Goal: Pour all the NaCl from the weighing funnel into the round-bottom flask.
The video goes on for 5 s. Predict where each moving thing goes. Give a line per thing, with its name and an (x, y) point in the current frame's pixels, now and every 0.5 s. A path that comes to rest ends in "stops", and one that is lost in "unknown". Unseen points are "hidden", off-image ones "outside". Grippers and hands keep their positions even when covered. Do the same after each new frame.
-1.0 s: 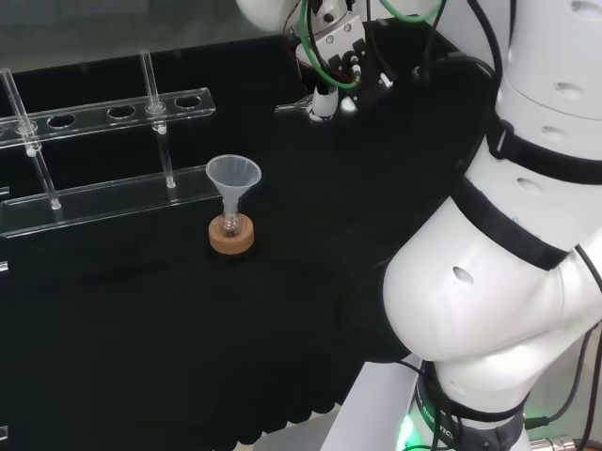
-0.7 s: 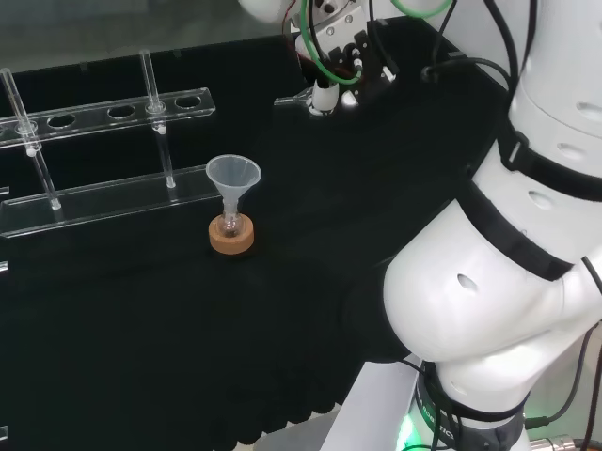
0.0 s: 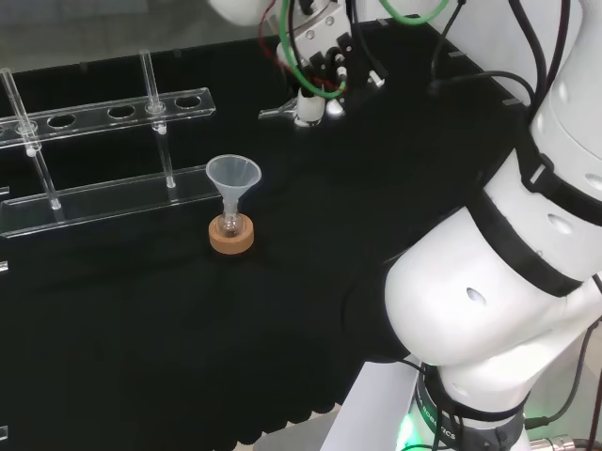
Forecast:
glass weighing funnel: (305, 108) (297, 127) (285, 141) (281, 144) (276, 146) (271, 149) (267, 150) (262, 151) (257, 153) stops
white NaCl powder: (335, 108) (325, 124) (309, 137) (302, 140) (295, 142) (285, 145) (278, 145) (271, 147) (258, 154) (236, 214) (230, 231)
robot's hand: (312, 124) (306, 140) (296, 153) (292, 158) (280, 154) (291, 157) (285, 154) (282, 151) (277, 152) (274, 149) (274, 148)

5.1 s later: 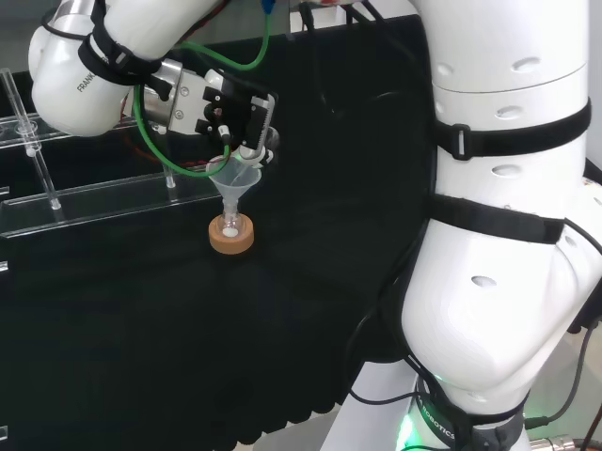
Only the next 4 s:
glass weighing funnel: (255, 152) (253, 153) (252, 153) (251, 152) (250, 152) (248, 151) (250, 149) (257, 143) (263, 138)
robot's hand: (274, 148) (271, 148) (270, 147) (268, 146) (268, 146) (266, 146) (269, 144) (276, 143) (290, 145)

